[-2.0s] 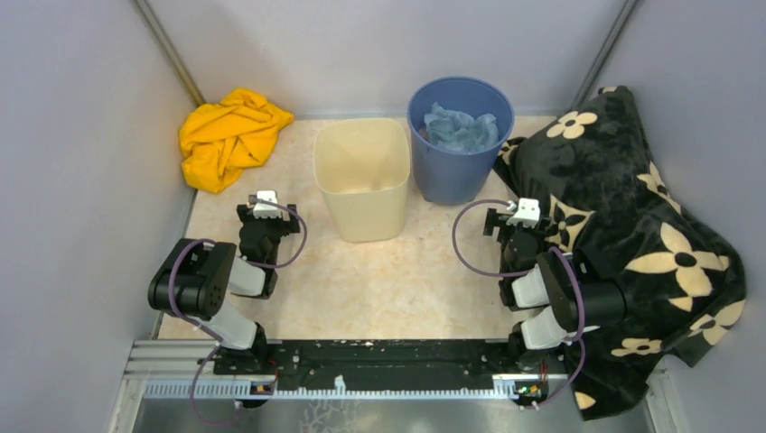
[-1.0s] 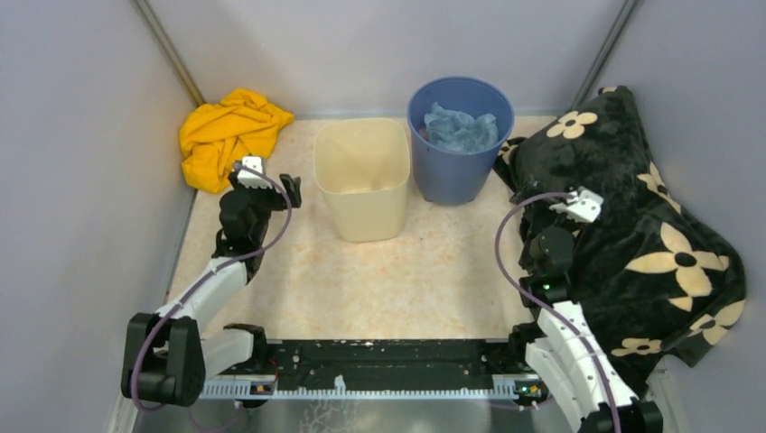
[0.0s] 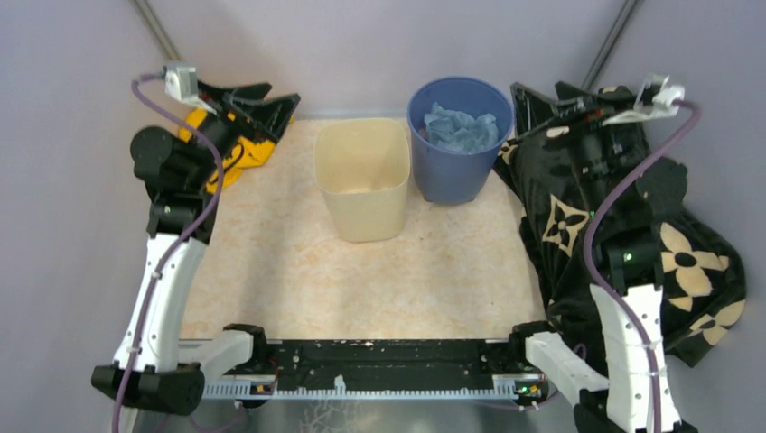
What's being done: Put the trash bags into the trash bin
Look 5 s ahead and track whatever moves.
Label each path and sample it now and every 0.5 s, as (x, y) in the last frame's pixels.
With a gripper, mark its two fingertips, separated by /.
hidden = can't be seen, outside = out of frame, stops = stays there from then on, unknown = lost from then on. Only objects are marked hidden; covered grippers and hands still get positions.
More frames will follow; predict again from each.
blue bucket: (458, 139) (458, 139) (458, 139) (465, 140) (472, 142) (468, 139) (473, 144) stops
robot's left gripper: (269, 84)/(295, 93) (301, 66)/(324, 67) (299, 121)/(325, 120) (301, 136)/(325, 134) (300, 137)/(325, 134) (301, 138)/(325, 136) (303, 141)/(327, 138) (304, 141)/(327, 138) (303, 142)/(327, 138) (298, 145)/(322, 141) (296, 147)/(321, 143)
robot's right gripper: (516, 81)/(557, 81) (504, 16)/(550, 24) (465, 78)/(500, 83) (450, 101)/(482, 106) (446, 118)/(474, 122) (439, 152)/(470, 151) (457, 140)/(489, 141) (463, 151)/(472, 152) (472, 129)/(475, 130) (481, 106)/(484, 107) (477, 92)/(498, 95)

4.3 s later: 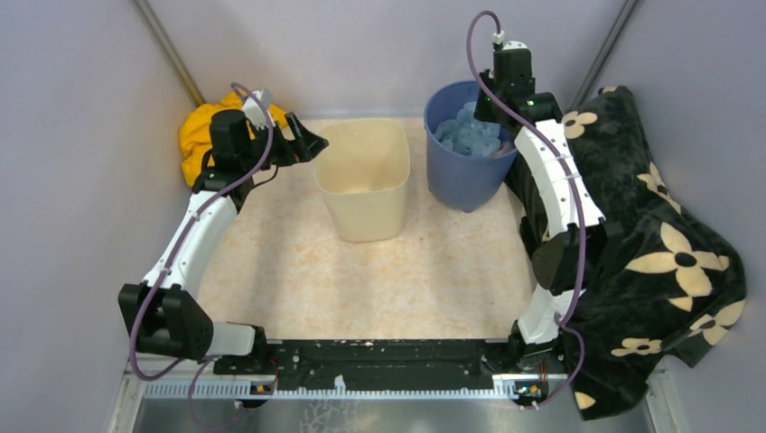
light blue plastic bag: (468, 133) (468, 134) (467, 136) (467, 138) (470, 123) (475, 113) (495, 101) (490, 167) (464, 172) (423, 123) (399, 121)
robot's left gripper: (301, 145)/(325, 141) (296, 145)/(320, 141) (295, 147)/(320, 142) (294, 147)/(319, 143) (293, 148)/(319, 144) (293, 147)/(318, 144) (303, 149)/(323, 158) (319, 169)/(329, 180) (327, 197)/(326, 209) (334, 199)/(332, 204) (362, 187)/(363, 189)
robot's right gripper: (480, 110)/(482, 110) (488, 95)/(492, 96) (458, 132)/(483, 133) (463, 144)/(466, 144) (479, 116)/(479, 116) (500, 76)/(501, 76) (511, 50)/(511, 50) (508, 46)/(509, 46) (464, 47)/(464, 47) (385, 19)/(386, 19) (386, 10)/(386, 10)

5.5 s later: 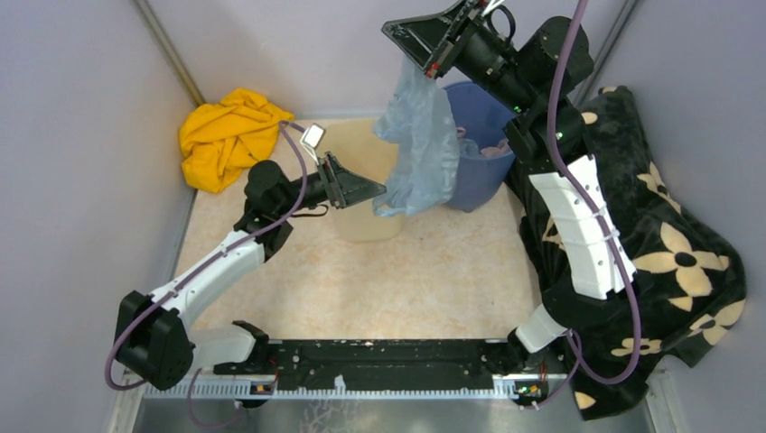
light blue plastic bag: (420, 144) (420, 154) (419, 164) (419, 174) (407, 175) (384, 142) (399, 143) (401, 152) (402, 160) stops
robot's left gripper: (383, 187)/(385, 187) (392, 184)/(395, 185) (395, 187)/(395, 187) (376, 190)/(376, 190) (368, 176)/(368, 176) (341, 132)/(341, 132) (355, 132)/(355, 132) (364, 140)/(364, 140) (367, 143)/(367, 143) (373, 138)/(373, 138) (376, 140)/(376, 140)
robot's right gripper: (383, 25)/(383, 25) (390, 23)/(390, 23) (399, 59)/(400, 59) (480, 133)/(481, 132) (475, 191)/(475, 191) (474, 243)/(474, 243) (457, 207)/(469, 198) (459, 180)/(478, 162) (461, 193)/(481, 166) (429, 188)/(454, 170) (435, 178)/(461, 158)

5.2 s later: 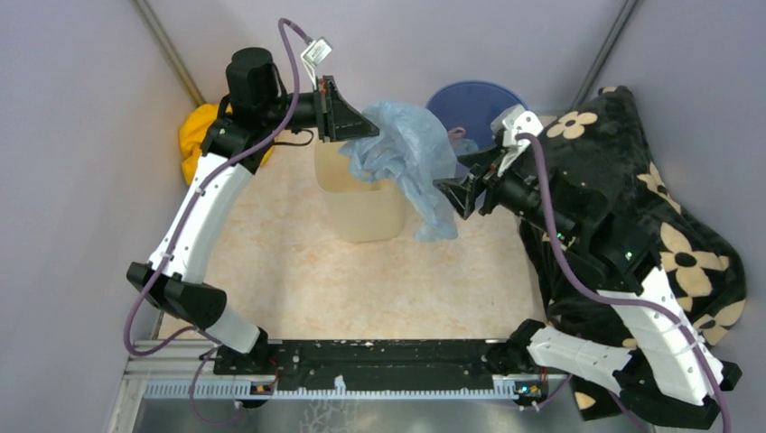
light blue plastic bag: (407, 158) (411, 153) (410, 154) (413, 150) (427, 146) (430, 149) (403, 156) (396, 153) (393, 158) (384, 166) (379, 176)
robot's left gripper: (378, 130)/(378, 130) (385, 129)/(385, 129) (385, 129)/(385, 129) (384, 131)/(384, 131) (372, 128)/(372, 128) (364, 129)/(364, 129) (360, 127)/(360, 127) (360, 126)/(360, 126) (358, 143)/(358, 143) (348, 158)/(348, 158) (340, 170)/(340, 170)
robot's right gripper: (435, 178)/(458, 157) (426, 186)/(446, 163) (408, 194)/(431, 173) (426, 177)/(436, 171) (494, 159)/(501, 157) (584, 150)/(591, 152) (457, 147)/(490, 134) (402, 168)/(435, 143) (392, 146)/(431, 118) (405, 119)/(452, 92) (379, 133)/(415, 98)

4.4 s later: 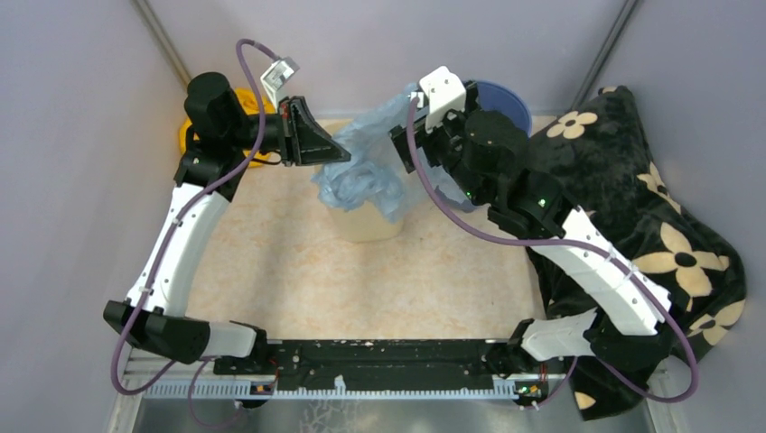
light blue plastic bag: (385, 163) (381, 173) (376, 184) (372, 195) (370, 207) (370, 208) (370, 207) (377, 200) (391, 188) (438, 158) (433, 145)
robot's left gripper: (349, 154)/(349, 154) (343, 167)/(343, 167) (338, 173)/(338, 173) (329, 194)/(329, 194) (326, 198)/(326, 198) (327, 197)/(327, 197) (330, 193)/(330, 193) (336, 185)/(336, 185) (342, 172)/(341, 174) (350, 142)/(350, 143) (333, 139)/(334, 143)
robot's right gripper: (400, 131)/(444, 103) (389, 119)/(430, 88) (380, 150)/(410, 108) (427, 127)/(457, 88) (425, 155)/(429, 111) (419, 171)/(411, 130) (384, 181)/(380, 144) (379, 170)/(379, 170) (412, 135)/(412, 135) (438, 117)/(438, 117) (449, 98)/(449, 98)

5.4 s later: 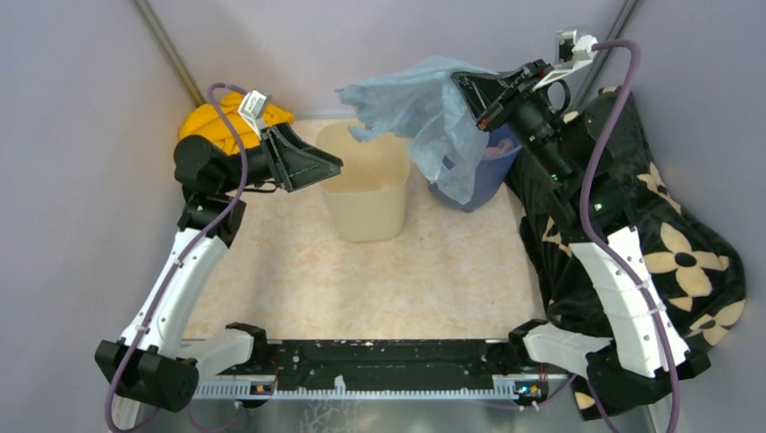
light blue plastic bag: (430, 117) (408, 115) (406, 125) (407, 136) (406, 143) (410, 150) (414, 156) (418, 163) (391, 151) (388, 156) (365, 168)
robot's left gripper: (341, 160)/(339, 166) (346, 149)/(338, 147) (383, 145)/(380, 137) (373, 127)/(375, 119) (378, 120)/(381, 113) (372, 117)/(372, 117) (323, 123)/(323, 123) (319, 144)/(319, 144) (311, 129)/(311, 129) (329, 127)/(329, 127) (331, 126)/(331, 126)
robot's right gripper: (456, 71)/(456, 71) (434, 68)/(434, 68) (419, 80)/(419, 80) (428, 125)/(428, 125) (393, 168)/(393, 168) (407, 163)/(407, 163) (483, 128)/(483, 128) (517, 119)/(517, 119) (446, 145)/(483, 134) (432, 175)/(459, 148) (521, 131)/(565, 127)

